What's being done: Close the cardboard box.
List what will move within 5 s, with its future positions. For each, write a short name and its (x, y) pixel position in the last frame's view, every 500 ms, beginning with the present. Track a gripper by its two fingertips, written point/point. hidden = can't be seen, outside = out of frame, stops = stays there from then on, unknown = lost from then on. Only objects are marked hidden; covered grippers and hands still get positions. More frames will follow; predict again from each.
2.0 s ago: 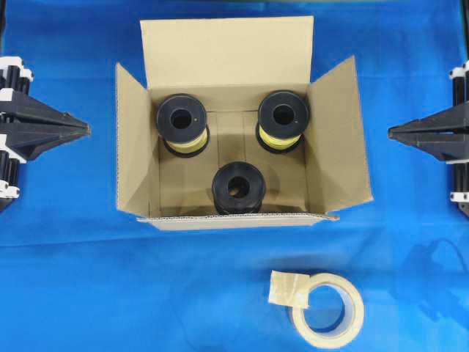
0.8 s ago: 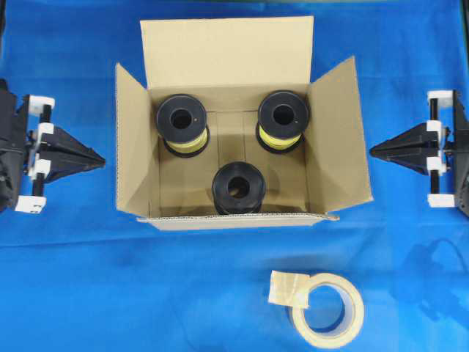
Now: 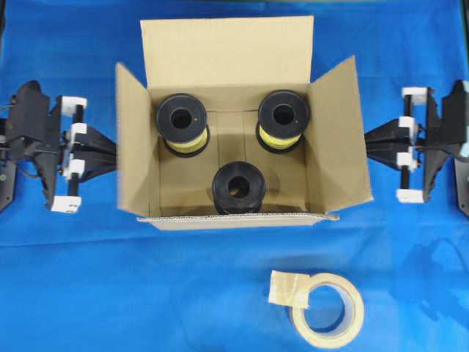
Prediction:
robot's left gripper: (134, 160)/(134, 163) (168, 154)/(167, 157) (193, 145)/(193, 148) (202, 152)/(202, 155) (238, 105)/(239, 107) (258, 91)/(259, 94) (262, 97)/(263, 100) stops
robot's right gripper: (348, 149)/(349, 144) (299, 146)/(300, 140) (269, 146)/(270, 141) (266, 151)/(266, 146) (265, 153)/(265, 147) (265, 153)/(265, 148) (264, 155)/(265, 150) (269, 157)/(270, 151) (318, 225)/(316, 218) (315, 277)/(312, 270) (309, 242)/(307, 236)

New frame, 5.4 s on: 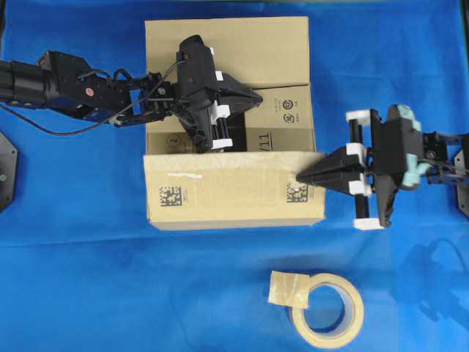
cardboard box: (234, 125) (234, 125) (233, 125) (233, 124) (233, 124) (233, 124) (233, 131) (233, 144) (234, 156) stops
robot's left gripper: (261, 99)/(261, 102) (261, 99)/(261, 101) (259, 95)/(260, 98) (250, 42)/(250, 45) outside outside/(227, 3) (234, 17)/(235, 20) (230, 78)/(231, 81) (213, 116)/(214, 119) (207, 127)/(208, 130) (207, 128)/(208, 131)
robot's right gripper: (302, 181)/(301, 175) (296, 177)/(296, 172) (295, 177)/(295, 172) (294, 177)/(294, 172) (294, 177)/(294, 171) (293, 176)/(293, 171) (293, 176)/(293, 171) (292, 175)/(292, 170) (292, 175)/(292, 169) (291, 171)/(291, 166) (290, 146)/(291, 141)

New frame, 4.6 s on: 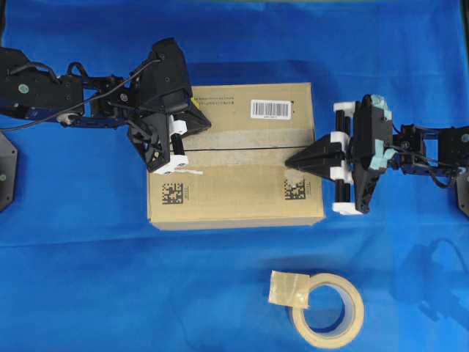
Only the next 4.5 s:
robot's left gripper: (207, 127)/(208, 130) (207, 128)/(208, 131) (203, 132)/(203, 135) (173, 143)/(173, 146) (165, 151)/(165, 154) stops
robot's right gripper: (290, 163)/(290, 158) (291, 146)/(292, 141) stops

